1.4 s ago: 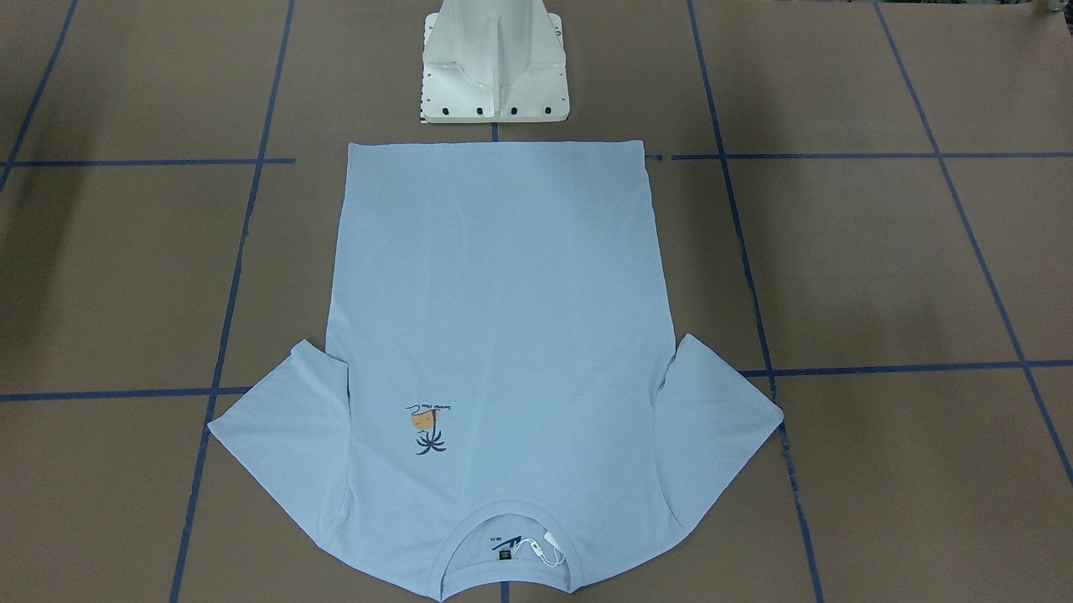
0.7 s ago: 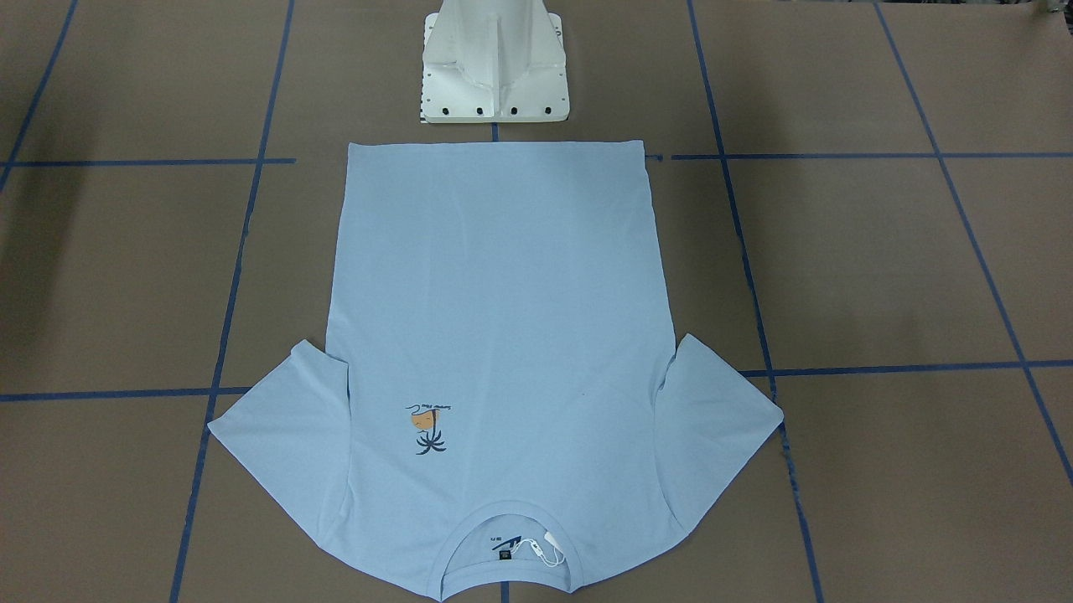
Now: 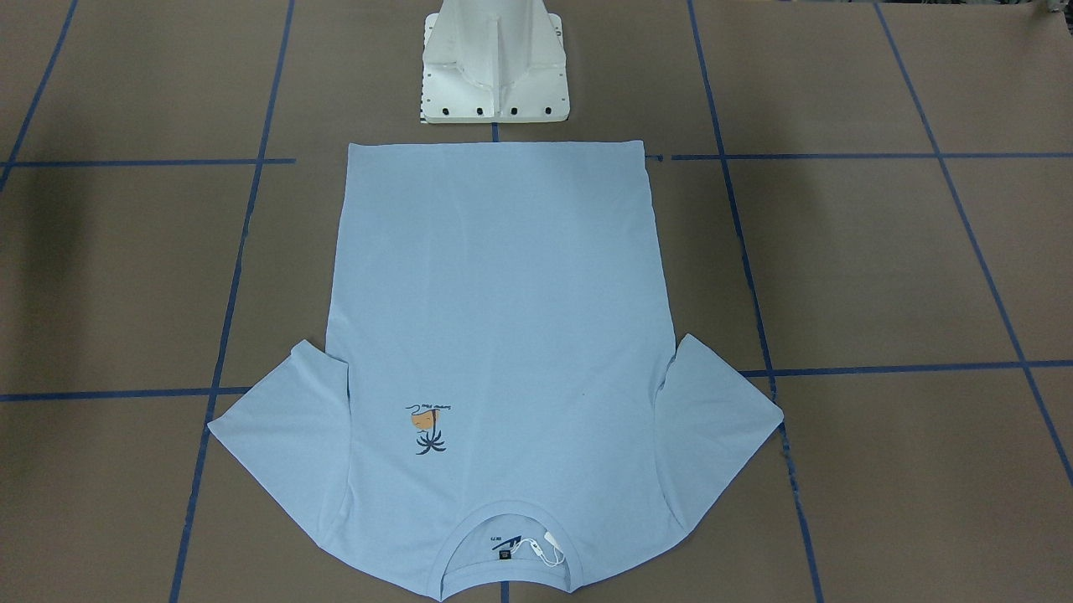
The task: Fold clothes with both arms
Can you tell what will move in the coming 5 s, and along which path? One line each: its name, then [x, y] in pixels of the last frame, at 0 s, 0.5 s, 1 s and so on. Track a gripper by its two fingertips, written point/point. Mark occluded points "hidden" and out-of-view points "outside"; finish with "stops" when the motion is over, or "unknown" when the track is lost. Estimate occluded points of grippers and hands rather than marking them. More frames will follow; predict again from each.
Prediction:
robot's right gripper: outside outside [98, 380]/[24, 403] [208, 412]/[150, 431] [240, 419]/[194, 433] [235, 422]/[204, 432] [223, 428]/[220, 429] [254, 427]/[253, 428] [356, 428]/[356, 428] [410, 424]/[410, 424] [443, 415]/[410, 419]

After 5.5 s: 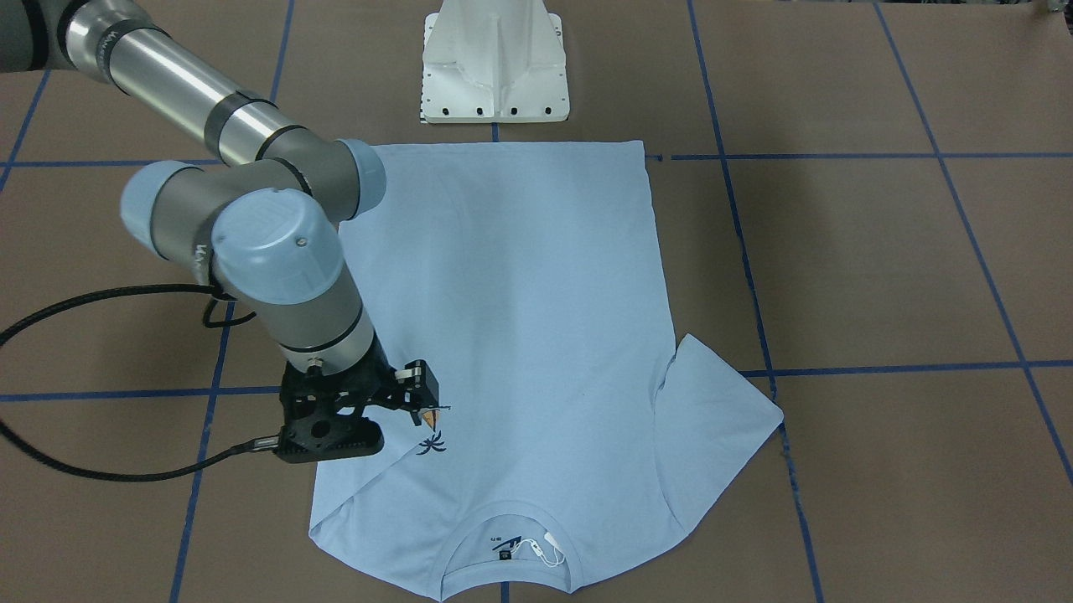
robot's left gripper: outside outside/[1015, 299] [949, 369]/[888, 356] [843, 396]/[799, 393] [810, 412]/[771, 410] [799, 425]/[766, 425] [787, 423]/[757, 423] [777, 423]/[761, 423] [726, 420]/[725, 421] [627, 403]/[626, 403] [606, 408]/[605, 408]
robot's right gripper: [414, 419]/[338, 428] [240, 450]/[146, 472] [11, 461]/outside outside outside outside outside outside outside outside outside

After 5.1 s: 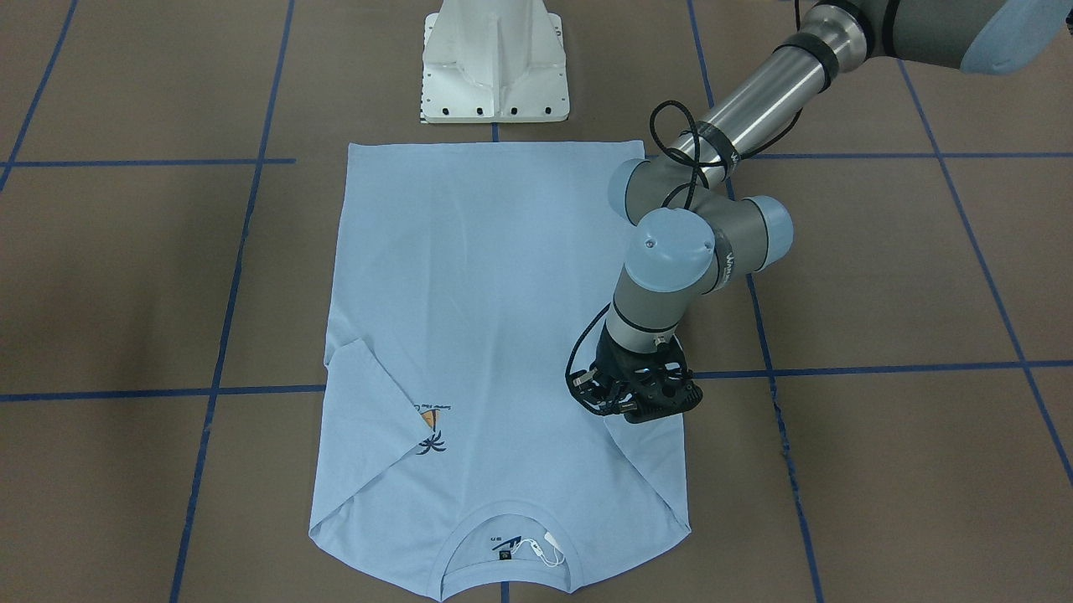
robot's left gripper: [606, 408]/[604, 409] [628, 388]/[587, 392] [659, 322]/[601, 315] [677, 244]/[622, 230] [658, 176]/[610, 167] [645, 159]/[607, 157] [650, 152]/[615, 152] [651, 152]/[617, 151] [649, 155]/[621, 155] [645, 153]/[620, 153] [629, 149]/[627, 149]
robot's right gripper: outside [81, 409]/outside [251, 293]/[174, 302] [329, 211]/[271, 218] [352, 143]/[303, 144] [352, 131]/[307, 129] stops

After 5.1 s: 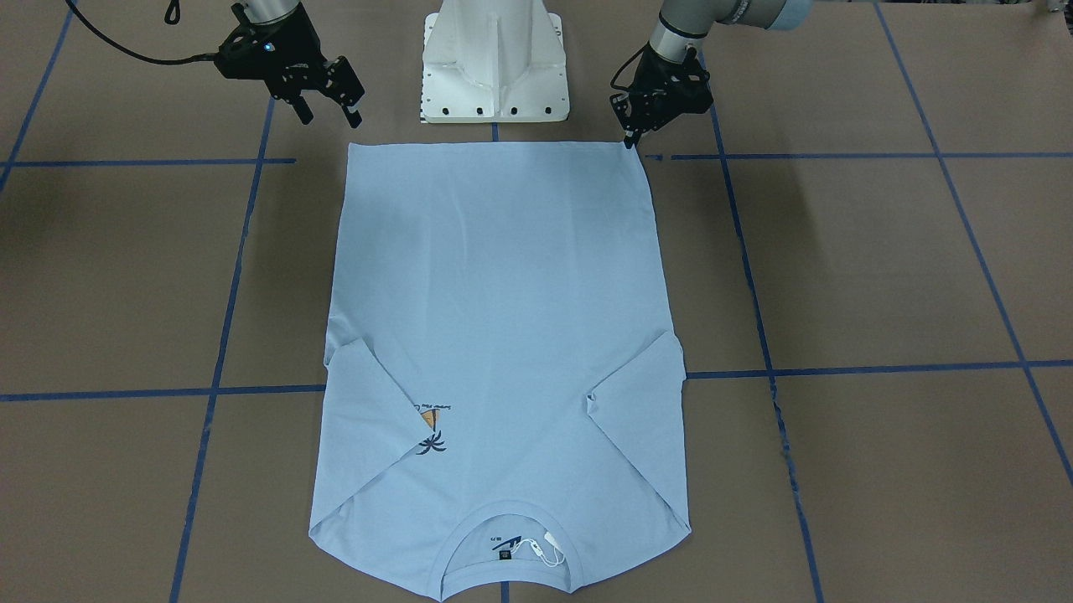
robot's left gripper: [627, 147]/[627, 147] [618, 136]/[617, 136] [613, 127]/[612, 127] stops
robot's right gripper: [357, 127]/[313, 124] [354, 131]/[320, 123] [366, 145]/[334, 136] [365, 154]/[336, 145] [361, 158]/[334, 150] [366, 156]/[341, 149] [372, 155]/[354, 150] [366, 158]/[344, 151] [364, 158]/[344, 151] [361, 157]/[347, 152] [353, 155]/[351, 155]

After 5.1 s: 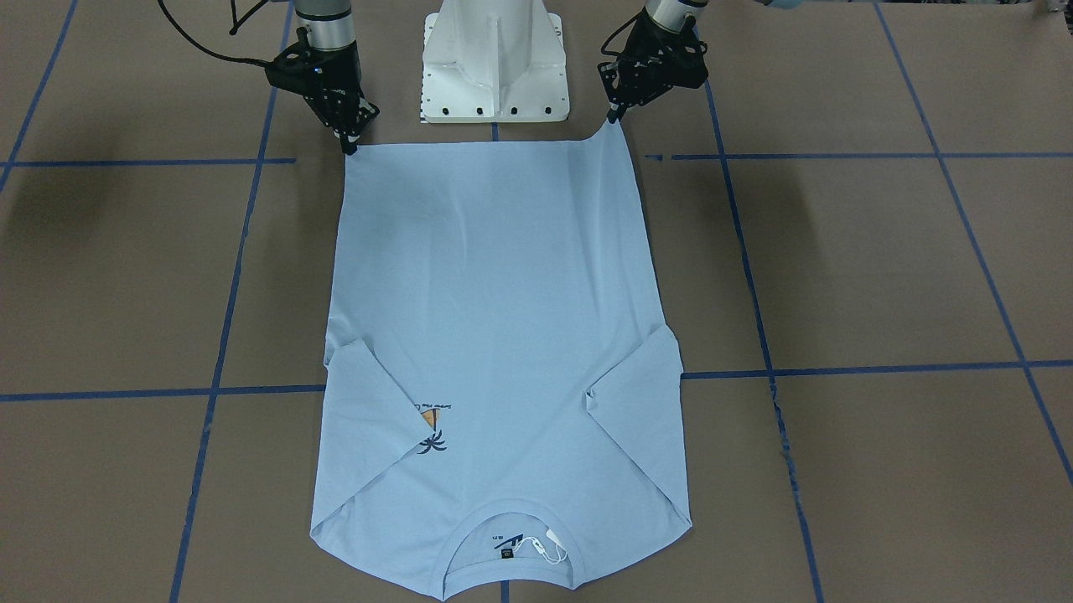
light blue T-shirt: [500, 365] [500, 311] [500, 256] [502, 250] [505, 285] [509, 320] stops
robot's left gripper: [610, 123]/[610, 123] [611, 70]/[610, 70] outside [671, 79]/[671, 79] [701, 174]/[700, 174] [694, 271]/[693, 271] [690, 349]/[689, 349] [692, 363]/[692, 363] [694, 363]/[680, 362] [708, 296]/[652, 286] [691, 232]/[640, 223]
robot's right gripper: [352, 153]/[351, 153] [332, 83]/[331, 83] [305, 38]/[304, 38] [308, 102]/[308, 102] [309, 185]/[308, 185] [337, 272]/[336, 272] [346, 343]/[345, 342] [340, 358]/[339, 357] [345, 366]/[324, 361] [354, 371]/[288, 360] [353, 372]/[287, 361]

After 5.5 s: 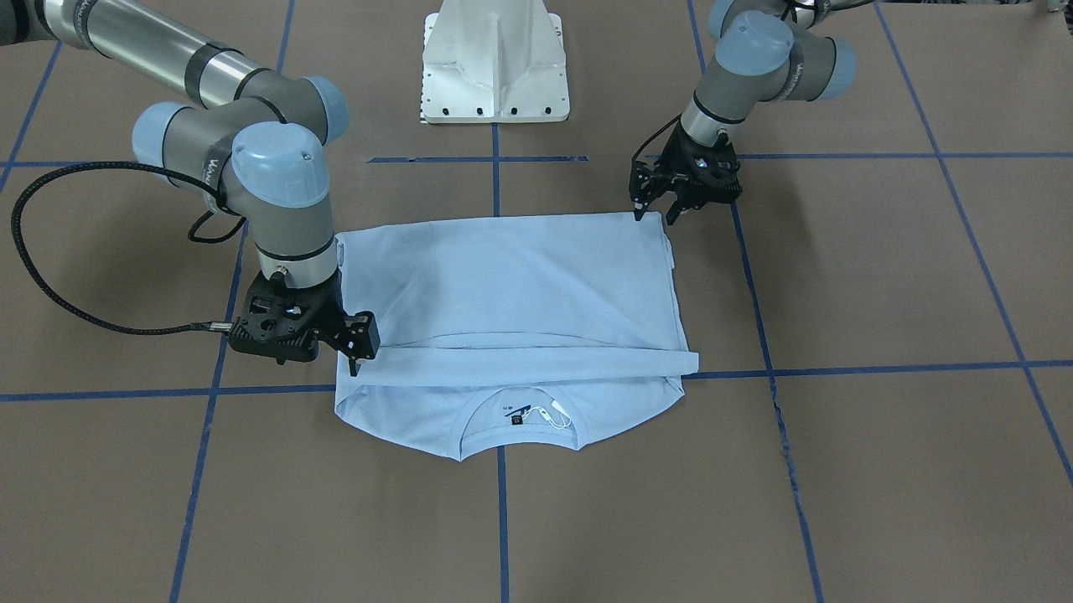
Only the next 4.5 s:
light blue T-shirt: [510, 328] [510, 328] [512, 329] [545, 343] [577, 356] [607, 371] [629, 386] [652, 402] [667, 412] [667, 412]
robot's left gripper: [666, 223]/[636, 218] [663, 222]/[636, 218] [652, 222]/[647, 221] [665, 224]/[664, 224] [745, 300]/[744, 300] [816, 435]/[815, 435] [867, 494]/[865, 494] [881, 482]/[829, 469] [887, 470]/[817, 451] [888, 469]/[818, 450]
robot's right gripper: [354, 372]/[287, 361] [353, 372]/[287, 361] [354, 372]/[287, 361] [353, 372]/[286, 362] [353, 372]/[287, 361] [355, 372]/[289, 361] [362, 371]/[296, 361] [434, 365]/[371, 356] [503, 345]/[459, 336] [515, 329]/[485, 323]

